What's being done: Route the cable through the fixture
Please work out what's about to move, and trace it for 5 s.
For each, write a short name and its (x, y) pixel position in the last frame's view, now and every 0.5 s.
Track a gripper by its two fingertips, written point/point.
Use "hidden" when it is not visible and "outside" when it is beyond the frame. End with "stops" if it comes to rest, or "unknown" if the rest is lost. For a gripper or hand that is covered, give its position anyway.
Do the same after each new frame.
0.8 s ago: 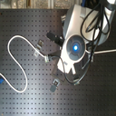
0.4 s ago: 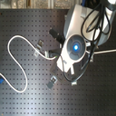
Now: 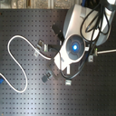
robot's right gripper: (68, 52)/(69, 51) (68, 50)/(69, 49) (68, 48)/(69, 48) (67, 50)/(68, 50) (58, 52)/(59, 53) (58, 53)/(59, 54) (65, 47)/(66, 47) (72, 44)/(73, 44) (74, 43)/(75, 43) (70, 42)/(71, 42) (65, 40)/(66, 40)

